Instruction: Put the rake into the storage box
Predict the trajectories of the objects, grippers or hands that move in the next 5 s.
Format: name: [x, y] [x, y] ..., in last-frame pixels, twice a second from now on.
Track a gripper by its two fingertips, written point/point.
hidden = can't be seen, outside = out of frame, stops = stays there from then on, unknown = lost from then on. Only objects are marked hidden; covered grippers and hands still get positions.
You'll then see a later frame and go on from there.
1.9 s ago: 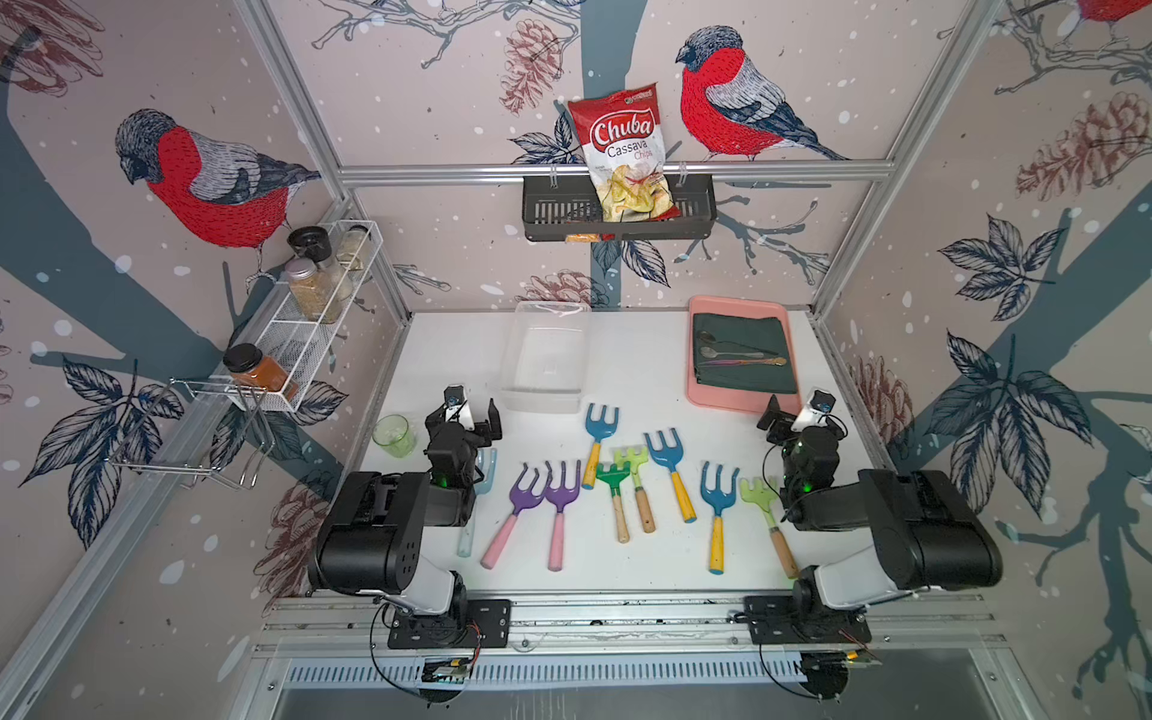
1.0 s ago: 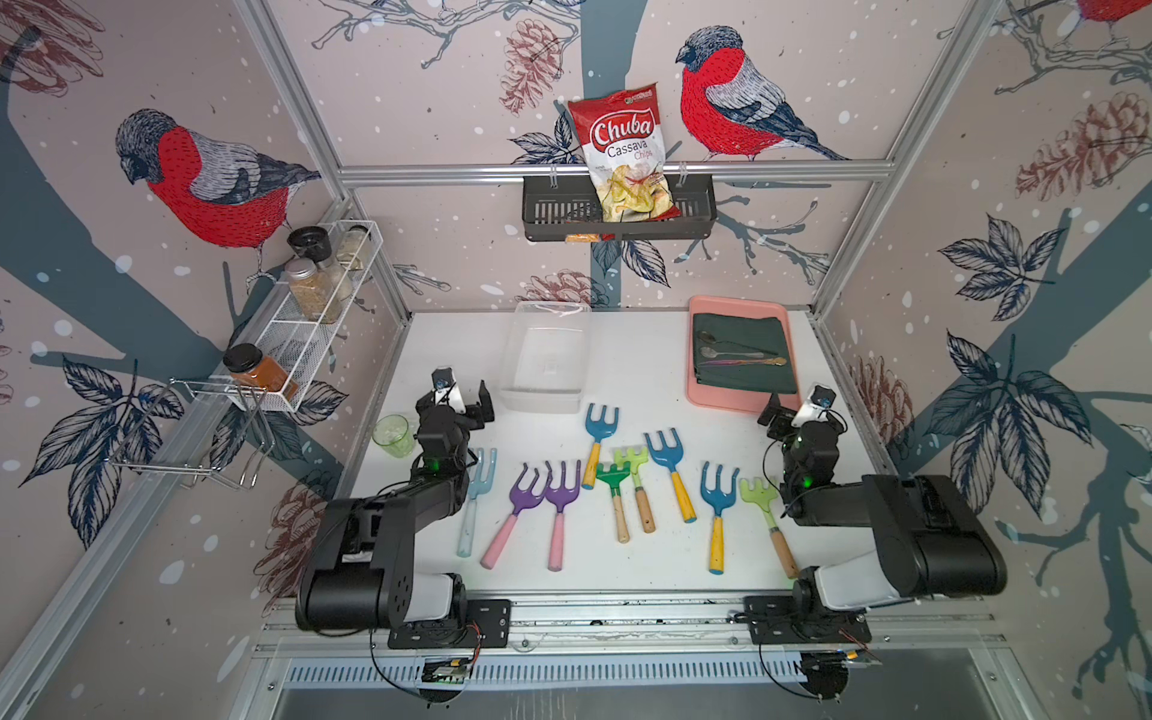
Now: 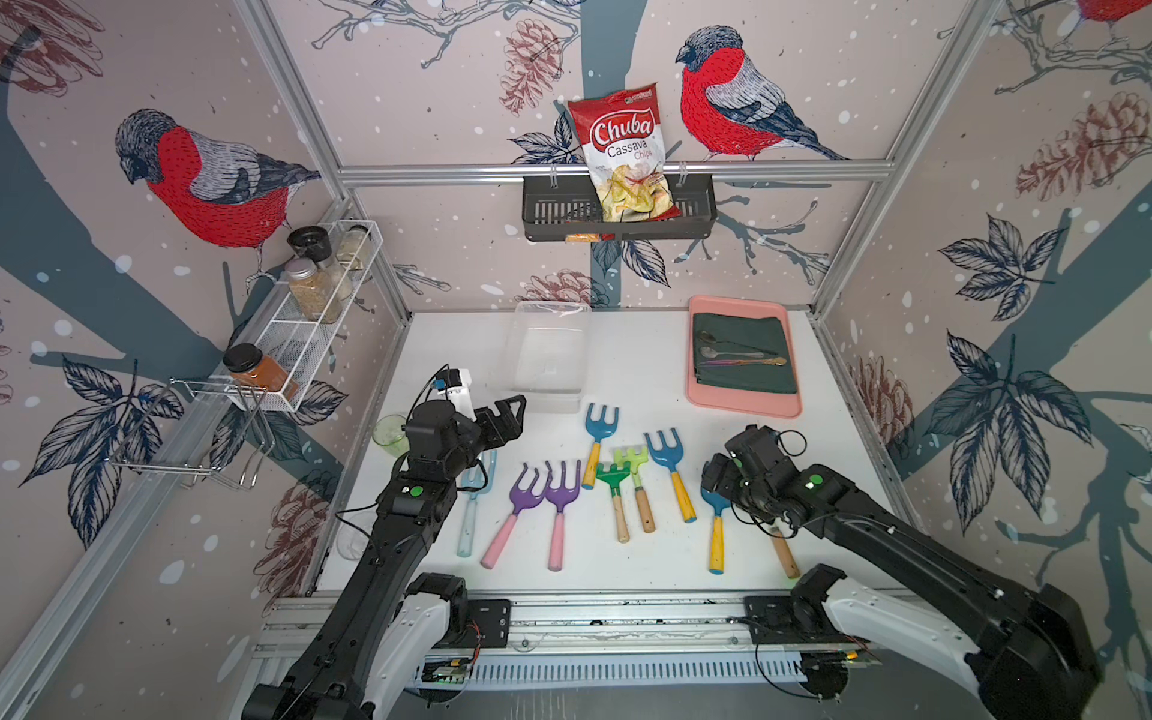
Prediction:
blue rake with yellow handle: [718, 511] [717, 511] [715, 511] [715, 511] [715, 511] [715, 511] [704, 488] [661, 439] [626, 427] [618, 428] [613, 427]
robot's left gripper: [490, 409]/[523, 399] [496, 417]/[528, 406] [508, 417]/[537, 407] [523, 416]/[551, 406] [544, 418]/[571, 409] [559, 419]/[585, 413] [583, 412]/[605, 406] [602, 409]/[618, 404] [598, 422]/[615, 415] stops
robot's right gripper: [704, 474]/[744, 496] [703, 517]/[737, 537] [706, 535]/[732, 546] [711, 535]/[729, 541] [706, 519]/[724, 526] [713, 534]/[727, 539] [698, 504]/[710, 508] [658, 459]/[669, 461] [621, 444]/[631, 445] [612, 447]/[622, 447] [609, 449]/[619, 449]

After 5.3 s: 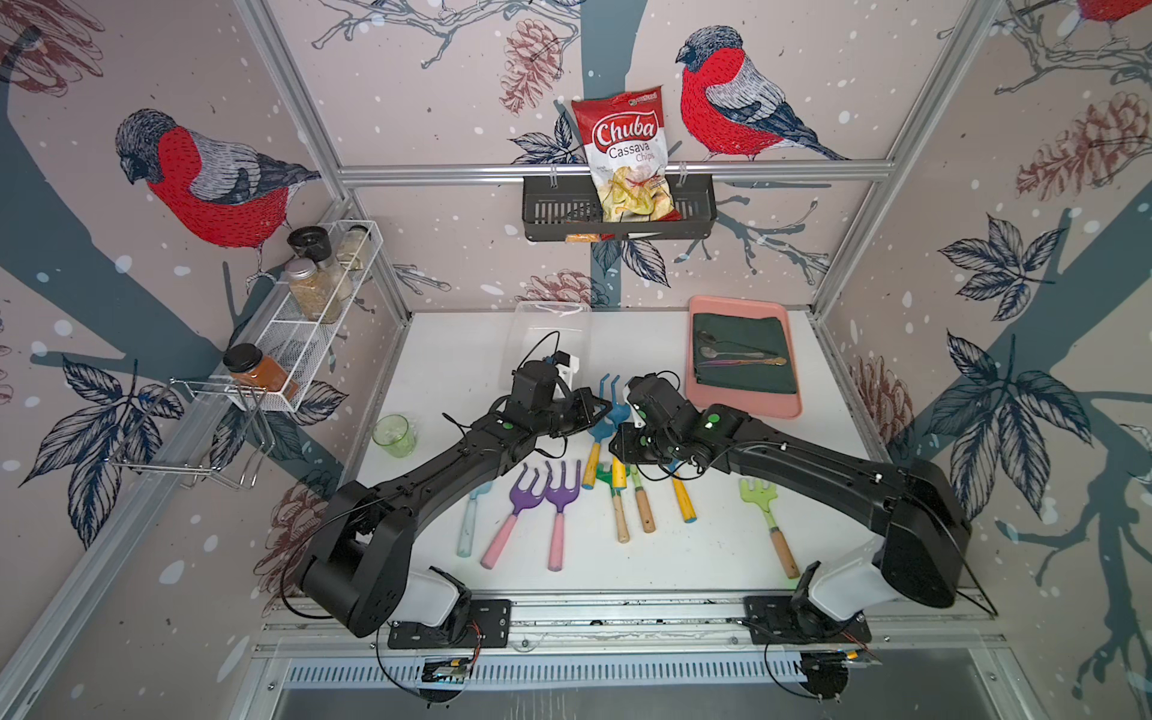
blue rake with yellow handle: [612, 425] [601, 398] [566, 342] [570, 340] [568, 349] [569, 356] stops
robot's left gripper: [609, 406]/[609, 406] [588, 382]/[589, 381] [559, 323]/[560, 323] [564, 324]/[566, 324] [566, 343]/[567, 342] [565, 347]/[566, 347] [557, 350]/[568, 345] [552, 337]/[567, 330] [567, 348]/[585, 342] stops
robot's right gripper: [609, 448]/[620, 448] [600, 433]/[639, 436] [656, 413]/[694, 425] [678, 410]/[715, 426] [677, 423]/[713, 437] [682, 425]/[718, 439] [688, 426]/[725, 440] [724, 454]/[765, 474] [744, 499]/[787, 527] [736, 509]/[770, 532] [732, 519]/[755, 534]

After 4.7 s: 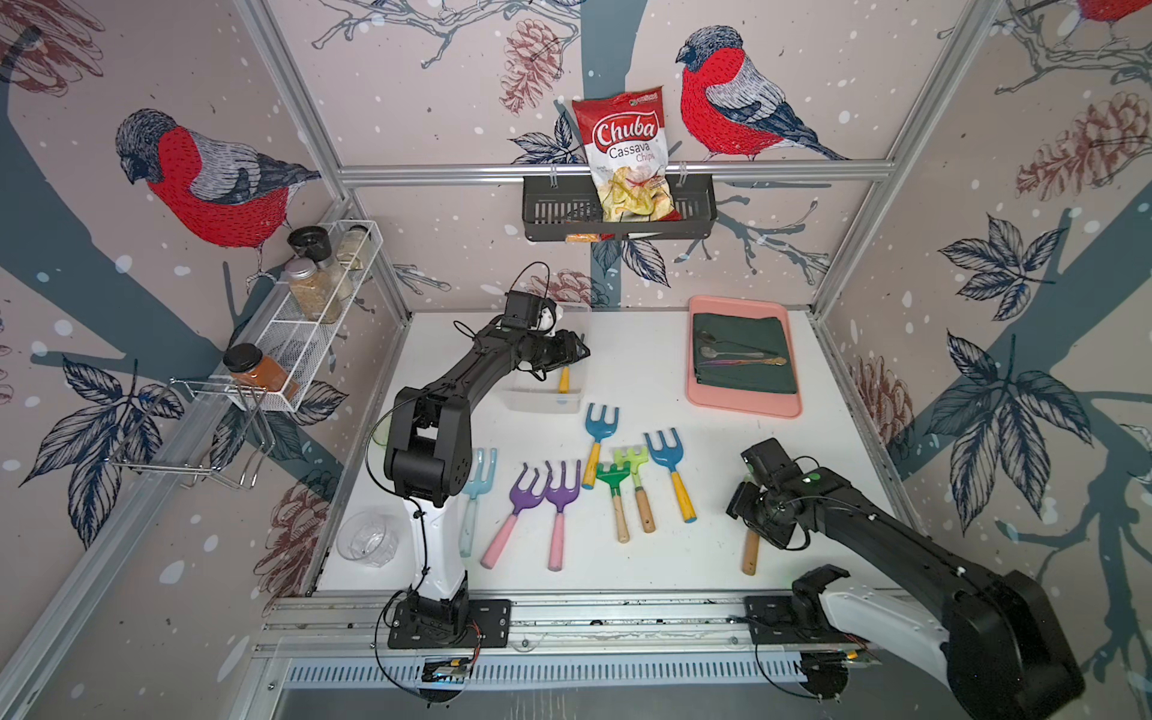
lime rake with wooden handle: [756, 520] [755, 519] [739, 496] [672, 424] [644, 407] [629, 394] [623, 394] [623, 394] [620, 391] [602, 372] [568, 349]
robot's left gripper: [571, 359]/[588, 353] [566, 352]/[585, 346] [580, 364]/[597, 358] [602, 368]/[615, 362] [607, 374]/[618, 369] [607, 379]/[618, 374] [611, 381]/[617, 378] [618, 375]/[619, 374] [617, 374]/[618, 373] [596, 349]/[597, 348] [557, 323]/[557, 322]
robot's right gripper: [731, 512]/[761, 532] [734, 528]/[755, 541] [726, 505]/[737, 511] [664, 435]/[675, 438] [633, 424]/[643, 425] [622, 409]/[632, 410] [616, 411]/[626, 412] [614, 411]/[624, 412] [609, 406]/[629, 406] [630, 387]/[658, 391] [660, 401]/[690, 408]

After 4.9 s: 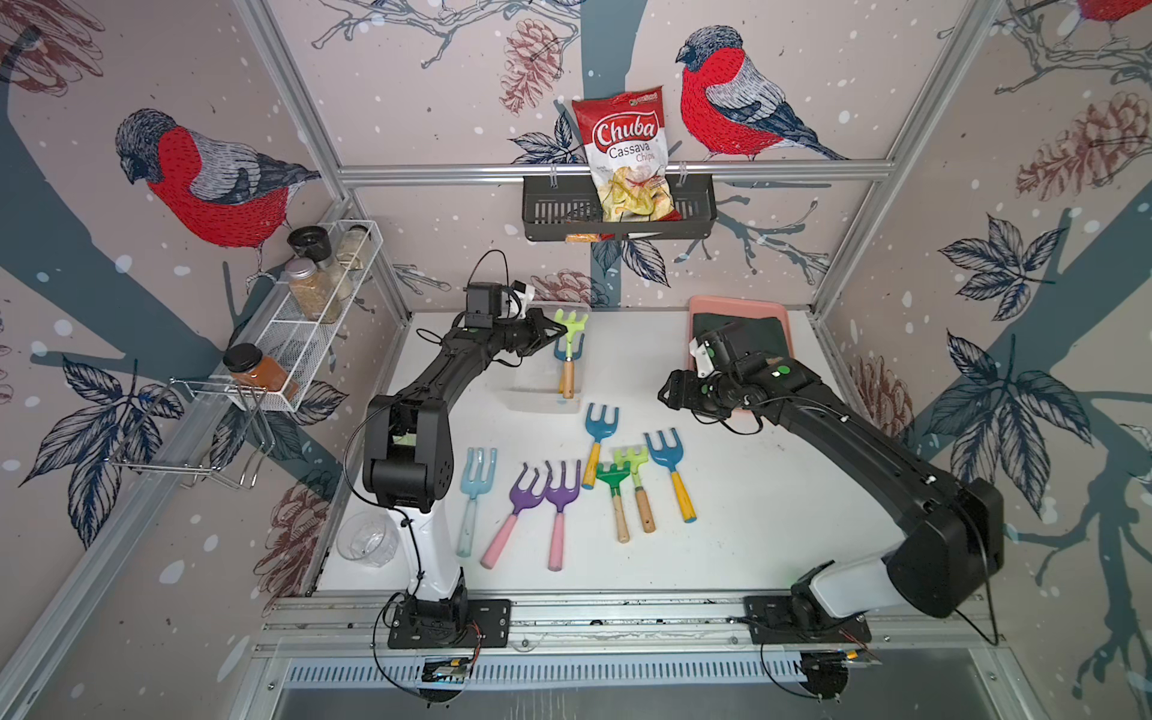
blue fork rake with yellow handle: [671, 470] [671, 470] [671, 470] [671, 470] [671, 470] [671, 470] [672, 469] [671, 463] [653, 427] [643, 406] [643, 402]
robot's left gripper: [565, 330]/[566, 329] [556, 321]/[556, 321] [562, 338]/[562, 338] [564, 348]/[565, 347] [560, 350]/[566, 344] [557, 340]/[570, 327] [556, 333]/[571, 319] [568, 359]/[585, 346] [597, 380]/[613, 370] [620, 388]/[632, 381] [635, 381]/[636, 380]
robot's right gripper: [658, 396]/[688, 403] [661, 402]/[690, 410] [660, 412]/[688, 419] [659, 417]/[687, 424] [658, 437]/[687, 442] [659, 475]/[690, 476] [667, 499]/[694, 499] [670, 496]/[681, 496] [645, 448]/[656, 449] [638, 431]/[648, 432] [637, 432]/[647, 432]

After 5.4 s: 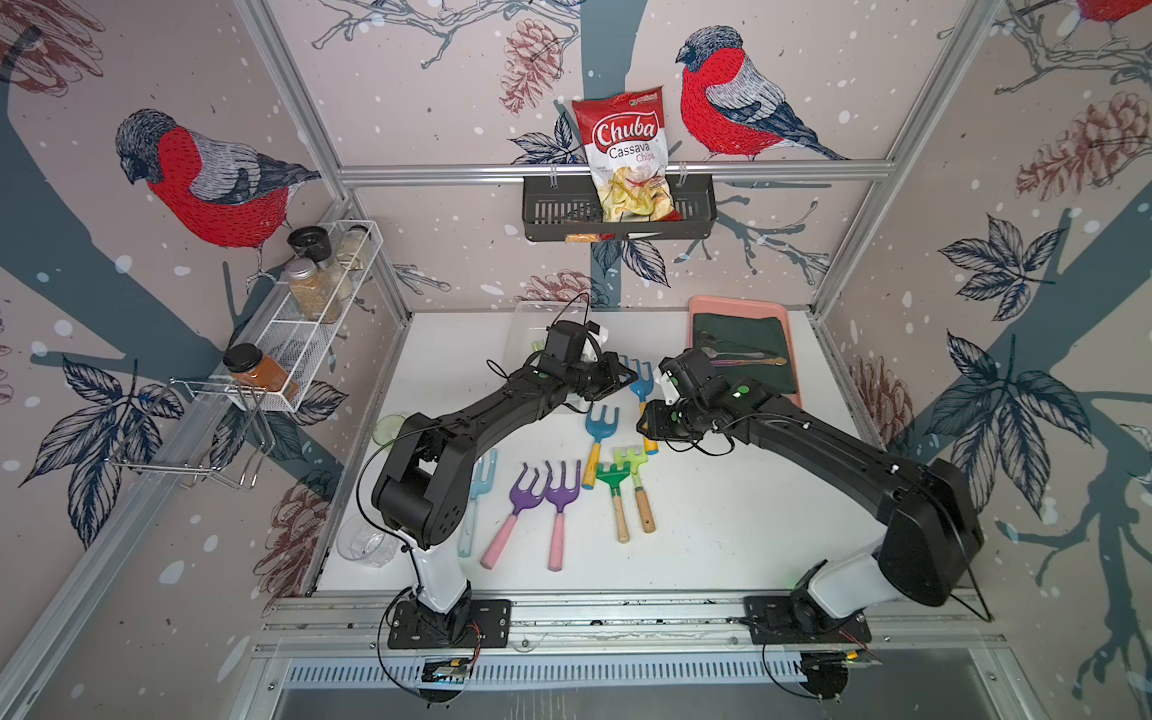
blue fork rake with yellow handle: [644, 401] [611, 372] [563, 344] [561, 353] [567, 362] [565, 362] [565, 362] [565, 362] [565, 362] hidden hidden
small lime rake with wooden handle: [637, 484] [637, 484] [637, 484] [637, 484] [637, 484] [637, 484] [637, 484] [638, 485] [639, 476] [629, 426] [621, 398]
robot's left gripper: [636, 377]/[637, 377] [602, 342]/[603, 341] [554, 306]/[554, 306] [562, 343]/[563, 342] [562, 350]/[566, 348] [554, 348]/[570, 341] [546, 342]/[565, 332] [544, 366]/[564, 357] [566, 373]/[584, 364] [599, 384]/[615, 375] [614, 387]/[623, 382]
robot's right gripper: [637, 428]/[655, 429] [647, 412]/[681, 418] [655, 417]/[689, 425] [650, 420]/[684, 427] [651, 425]/[684, 432] [652, 444]/[685, 450] [627, 503]/[661, 500] [631, 514]/[646, 511] [643, 502]/[655, 501] [629, 434]/[640, 435] [615, 421]/[625, 422]

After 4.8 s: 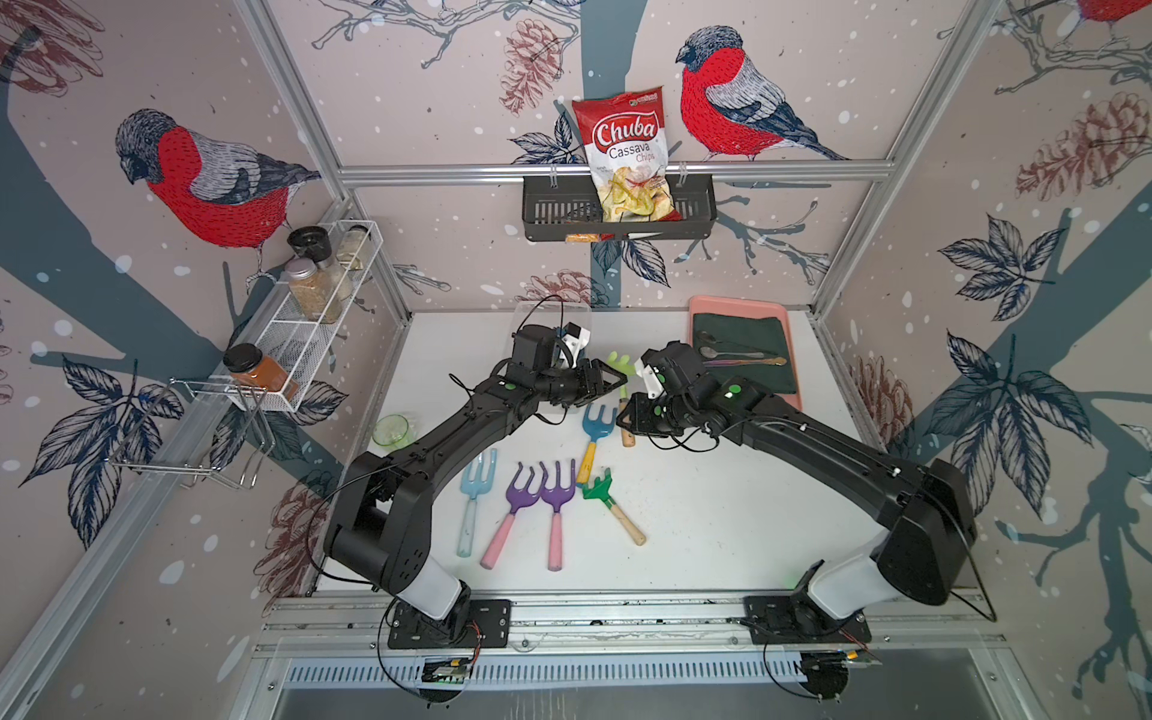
small lime rake with wooden handle: [623, 396] [618, 401] [614, 398] [578, 349] [563, 336] [569, 350] [569, 357] stops
dark green rake with wooden handle: [612, 506] [612, 506] [612, 506] [612, 506] [612, 506] [612, 506] [612, 506] [612, 506] [612, 506] [613, 500] [619, 473]
robot's left gripper: [612, 387]/[626, 379] [619, 383]/[624, 381] [624, 375]/[625, 375] [582, 327]/[583, 326] [566, 314]/[567, 313] [573, 337]/[575, 336] [571, 347]/[575, 344] [566, 346]/[578, 337] [560, 330]/[576, 319] [550, 347]/[566, 336] [558, 375]/[573, 363]
robot's right gripper: [617, 422]/[627, 423] [613, 429]/[624, 429] [614, 425]/[636, 427] [636, 435]/[665, 439] [638, 435]/[666, 441] [636, 441]/[663, 447] [636, 448]/[664, 453] [633, 462]/[662, 466] [619, 516]/[650, 513] [618, 530]/[631, 527] [616, 492]/[625, 491]

